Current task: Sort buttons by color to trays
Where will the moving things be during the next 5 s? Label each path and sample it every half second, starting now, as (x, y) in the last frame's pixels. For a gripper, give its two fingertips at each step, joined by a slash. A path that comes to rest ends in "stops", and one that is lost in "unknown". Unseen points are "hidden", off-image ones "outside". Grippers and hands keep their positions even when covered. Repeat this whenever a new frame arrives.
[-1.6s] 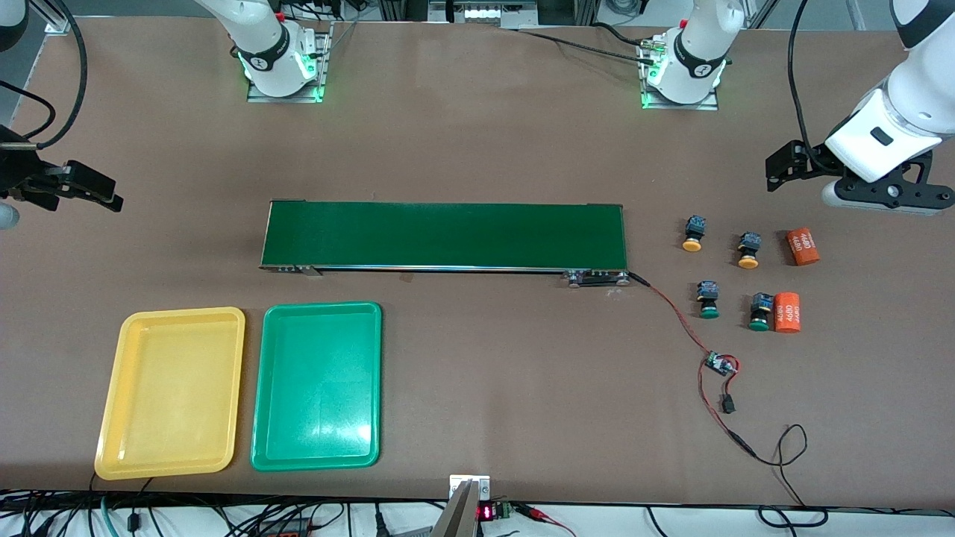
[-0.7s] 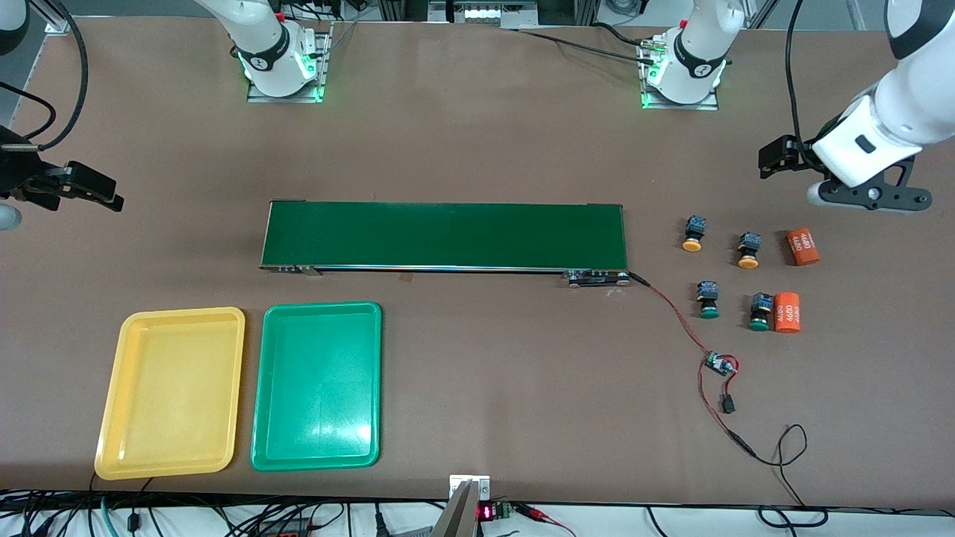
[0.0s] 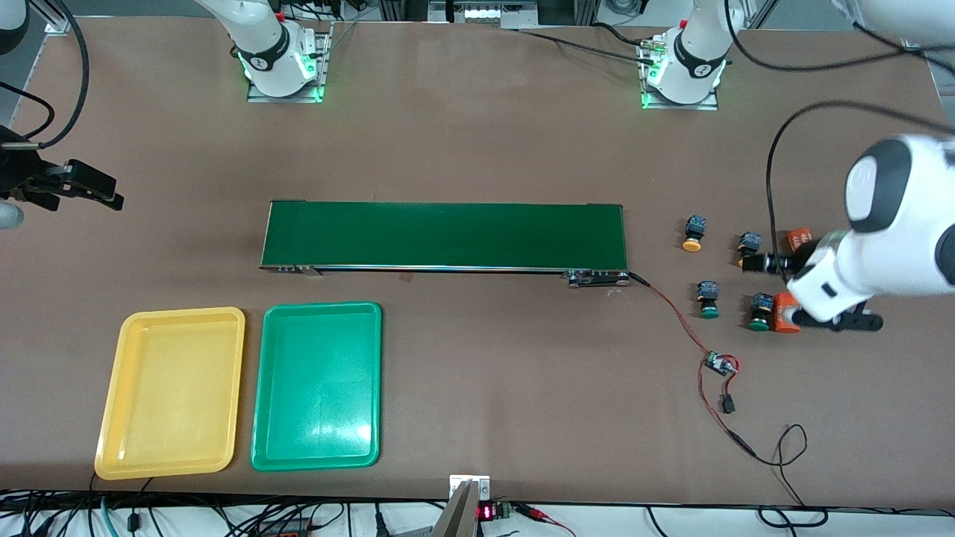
green push button: (707, 300) (707, 300) (707, 300) hidden hidden hidden hidden hidden (547, 238) (541, 239) (531, 238)
robot's left gripper: (746, 269)/(796, 271) (713, 312)/(757, 315) (692, 300)/(730, 303) (695, 289)/(711, 290) (694, 290)/(712, 295) (632, 261)/(648, 271) (568, 230)/(585, 234) (545, 228)/(572, 230) (582, 252)/(624, 250) (702, 291)/(749, 290) (770, 309)/(816, 313)

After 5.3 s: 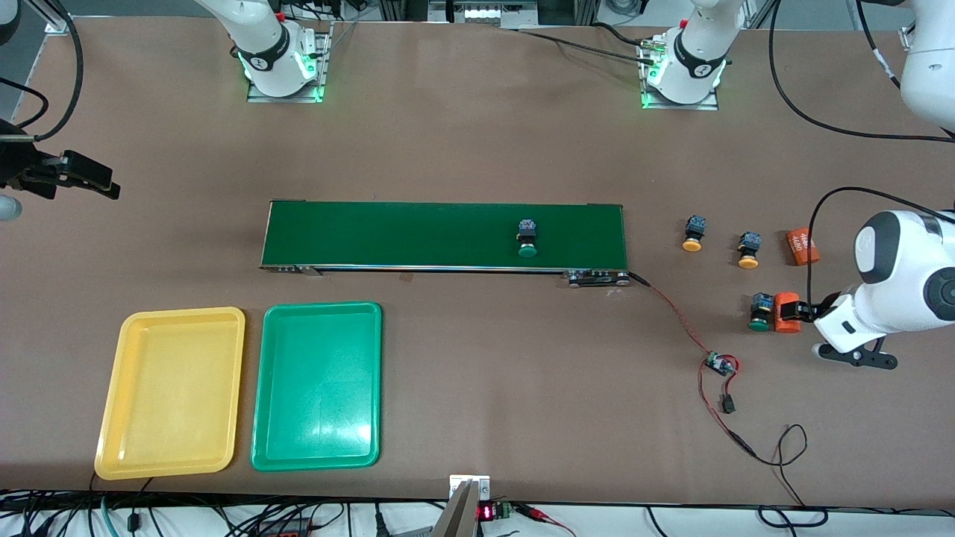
green push button: (527, 237) (517, 237) (508, 237) (500, 237) (490, 237) (481, 237) (471, 237) (462, 237) (452, 237) (444, 237) (434, 237)
orange cylinder: (788, 312) (788, 312) (791, 313) (780, 308) (699, 280) (619, 252) (575, 236) (556, 234) (543, 235) (535, 236) (525, 236)
robot's left gripper: (785, 317)/(826, 323) (785, 316)/(823, 324) (776, 310)/(807, 316) (779, 308)/(800, 315) (695, 276)/(710, 293) (588, 239)/(595, 259) (564, 224)/(569, 251) (639, 235)/(663, 272) (716, 259)/(760, 275) (791, 278)/(838, 279) (798, 261)/(836, 254)
robot's right gripper: (57, 193)/(115, 194) (58, 192)/(117, 192) (58, 190)/(116, 190) (58, 190)/(116, 190) (58, 190)/(116, 191) (56, 192)/(115, 193) (57, 192)/(115, 193) (58, 196)/(116, 197) (56, 213)/(112, 216) (69, 220)/(125, 222) (156, 243)/(209, 239)

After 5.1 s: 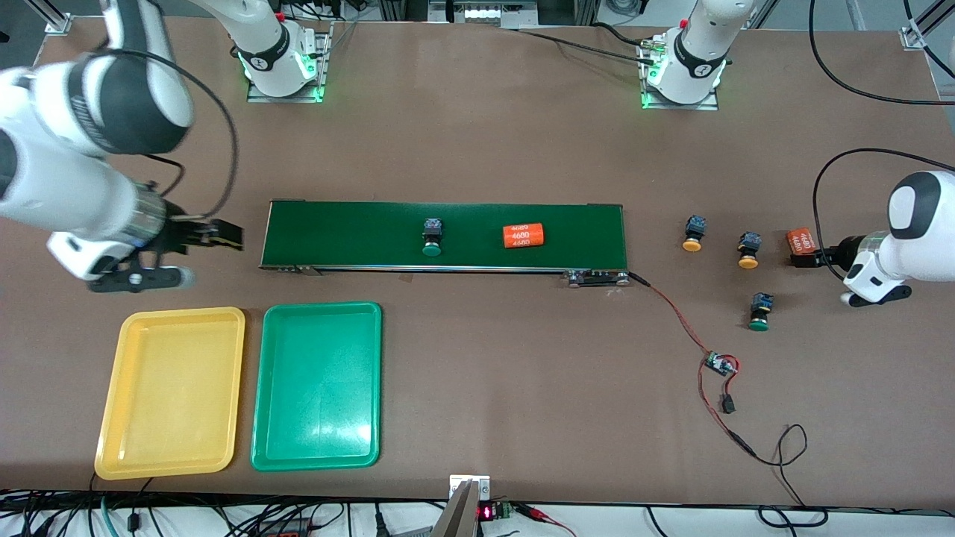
green push button: (431, 237) (423, 237) (413, 237) (405, 237) (396, 237) (387, 237) (379, 237) hidden hidden hidden hidden
orange cylinder: (522, 236) (514, 236) (504, 235) (496, 234) (487, 234) (478, 234) (470, 234) (461, 234) (451, 234) (443, 234) (433, 234)
orange cylinder: (803, 246) (805, 251) (808, 269) (810, 282) hidden hidden (593, 237) (585, 237) hidden hidden (557, 231)
robot's left gripper: (794, 259)/(830, 252) (786, 246)/(811, 241) (803, 267)/(825, 265) (763, 270)/(785, 277) (683, 250)/(695, 268) (617, 229)/(623, 250) (597, 225)/(600, 246) (594, 215)/(604, 254) (620, 237)/(656, 263) (669, 281)/(718, 297) (734, 299)/(780, 298)
robot's right gripper: (183, 249)/(234, 245) (287, 234)/(333, 231) (344, 222)/(387, 220) (359, 221)/(400, 221) (368, 222)/(409, 220) (370, 224)/(409, 222) (372, 230)/(391, 231) (354, 259)/(372, 260) (293, 302)/(312, 303) (271, 339)/(290, 339) (279, 364)/(299, 363)

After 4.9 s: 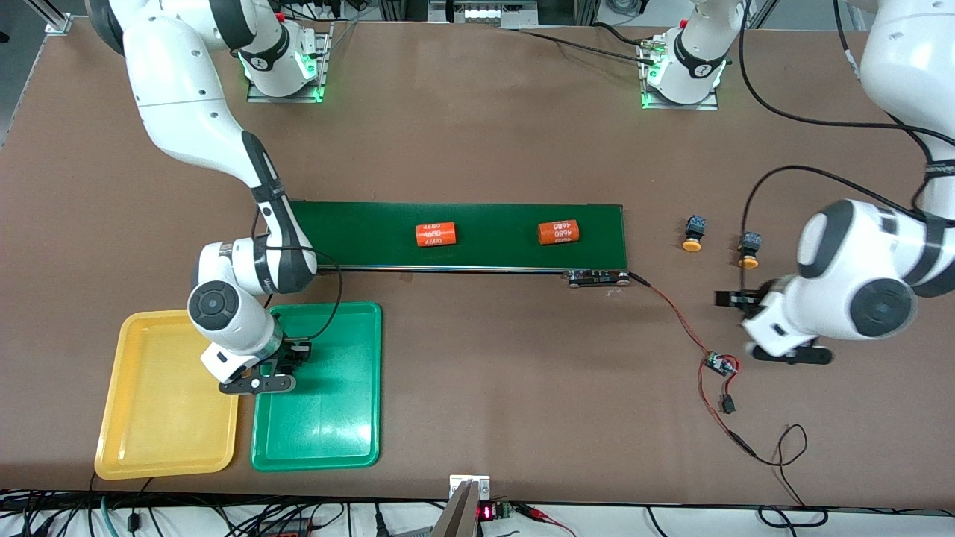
green push button: hidden (761, 312) (761, 312) hidden hidden hidden hidden (566, 245) (557, 244) (548, 244) (538, 243)
orange cylinder: (434, 234) (426, 234) (417, 234) (409, 234) (400, 234) (392, 234) (383, 233) (374, 233) (365, 233) (355, 233) (346, 233)
orange cylinder: (558, 231) (550, 231) (541, 231) (532, 231) (523, 231) (514, 231) (505, 231) (497, 231) (487, 231) (478, 231) (468, 231)
robot's left gripper: (720, 298)/(767, 301) (745, 303)/(788, 305) (740, 304)/(781, 311) (743, 299)/(765, 304) (741, 293)/(755, 296) (625, 257)/(640, 260) (566, 231)/(580, 232) (572, 238)/(608, 237) (662, 272)/(703, 266) (681, 241)/(719, 243) (666, 225)/(702, 229)
robot's right gripper: (278, 362)/(296, 361) (278, 360)/(319, 359) (271, 341)/(315, 341) (219, 310)/(267, 314) (88, 250)/(140, 263) (39, 226)/(96, 231) (57, 211)/(115, 215) (62, 190)/(119, 193) stops

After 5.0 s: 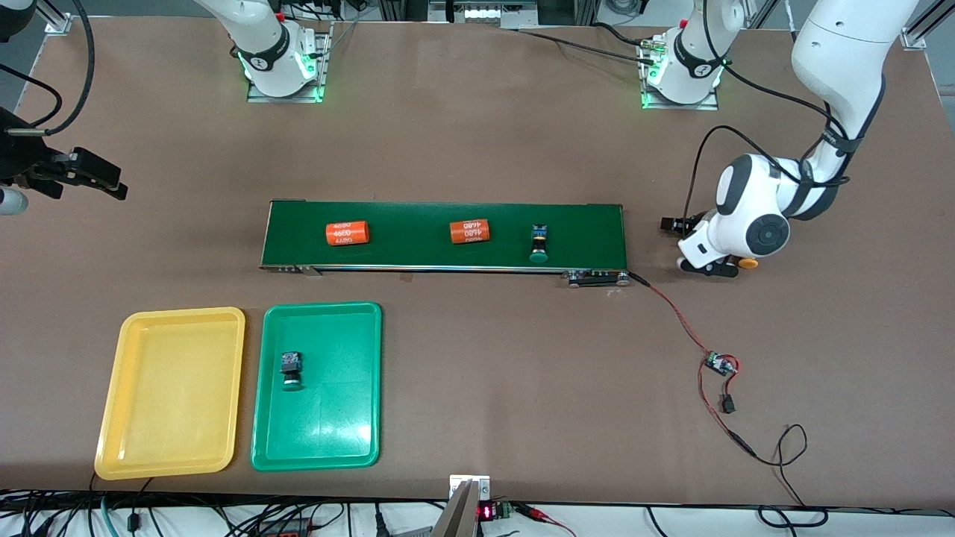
green push button: (539, 243) (530, 243) (521, 243) (512, 243) (503, 243) (494, 243) (484, 243) (475, 243) (467, 243) (457, 243) (447, 242)
orange cylinder: (346, 233) (337, 233) (329, 233) (320, 233) (312, 233) (302, 233) (293, 233) (284, 232) (275, 231) (264, 232) (249, 246)
orange cylinder: (469, 231) (460, 231) (451, 231) (443, 231) (434, 231) (425, 231) (415, 230) (407, 230) (397, 230) (387, 230) (379, 230)
yellow push button: (694, 233) (693, 239) (682, 246) (605, 242) (581, 240) (574, 240) (565, 240) (555, 240) (546, 240) (536, 240) (526, 240)
robot's left gripper: (667, 225)/(702, 230) (681, 228)/(696, 230) (680, 238)/(697, 241) (594, 233)/(611, 233) (571, 237)/(594, 236) (600, 246)/(642, 243) (720, 269)/(764, 269) (749, 254)/(789, 261) (733, 248)/(771, 255) (741, 249)/(758, 253) (717, 250)/(735, 253)
robot's right gripper: (63, 193)/(122, 195) (62, 192)/(121, 193) (61, 192)/(121, 193) (61, 192)/(121, 193) (61, 191)/(121, 193) (60, 191)/(120, 192) (65, 191)/(124, 193) (68, 186)/(126, 187) (70, 185)/(127, 187) (74, 189)/(130, 191) (93, 214)/(148, 215)

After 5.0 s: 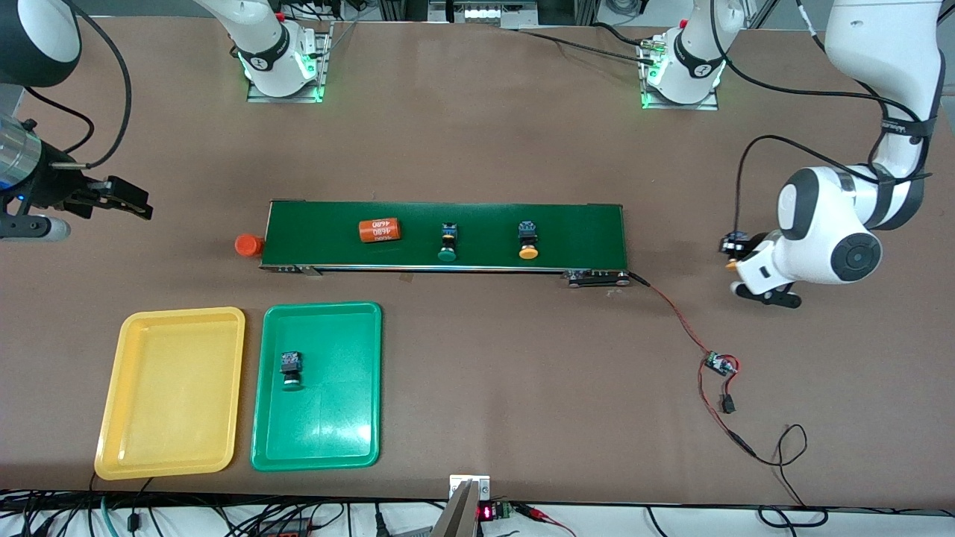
green push button: (448, 242) (439, 242) (429, 242) (419, 242) (409, 242) (403, 242) hidden hidden hidden hidden hidden
orange cylinder: (249, 245) (245, 267) (243, 277) stops
orange cylinder: (379, 230) (369, 230) (359, 230) (350, 230) (341, 230) (332, 230) (322, 230) (313, 229) hidden hidden hidden
yellow push button: (527, 240) (518, 240) (508, 240) (498, 240) (489, 239) (480, 239) (471, 239) (462, 239) (452, 239) (443, 239) (434, 239)
yellow push button: (734, 252) (647, 246) (593, 241) (580, 239) (571, 239) (562, 239) (552, 239) (543, 239) (534, 239) (525, 239) (516, 239)
robot's left gripper: (720, 249)/(738, 253) (620, 244)/(638, 245) (576, 238)/(596, 239) (587, 246)/(628, 247) (683, 248)/(731, 249) (756, 210)/(813, 214) (788, 190)/(851, 193) stops
robot's right gripper: (92, 213)/(147, 215) (140, 222)/(194, 219) (233, 232)/(283, 229) (328, 227)/(374, 224) (364, 220)/(407, 222) (377, 227)/(417, 230) (375, 235)/(414, 239) (388, 239)/(402, 241) (346, 282)/(361, 284) (333, 326)/(348, 327) (329, 346)/(344, 346)

